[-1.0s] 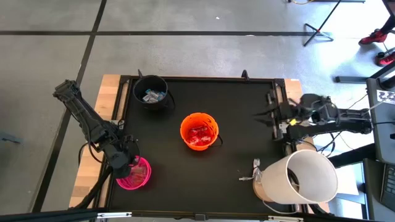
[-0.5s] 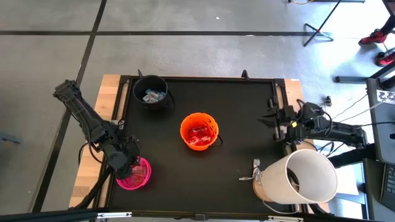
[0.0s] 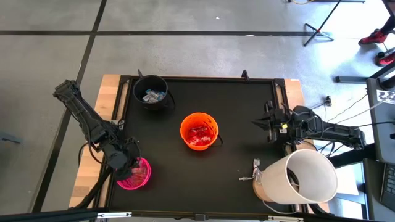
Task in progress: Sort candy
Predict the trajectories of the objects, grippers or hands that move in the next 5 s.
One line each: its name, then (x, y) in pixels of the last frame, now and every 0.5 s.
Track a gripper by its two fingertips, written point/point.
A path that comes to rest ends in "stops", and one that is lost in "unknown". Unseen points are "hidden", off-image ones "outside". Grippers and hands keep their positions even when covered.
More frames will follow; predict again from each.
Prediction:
left gripper: (137, 167)/(139, 165) (135, 168)/(141, 165) (135, 169)/(141, 165) (134, 173)/(138, 170) (135, 174)/(138, 171) (140, 163)/(142, 161) (141, 132)/(142, 130) (137, 88)/(136, 86) (136, 97)/(136, 95) (140, 103)/(139, 101) (141, 102)/(141, 100)

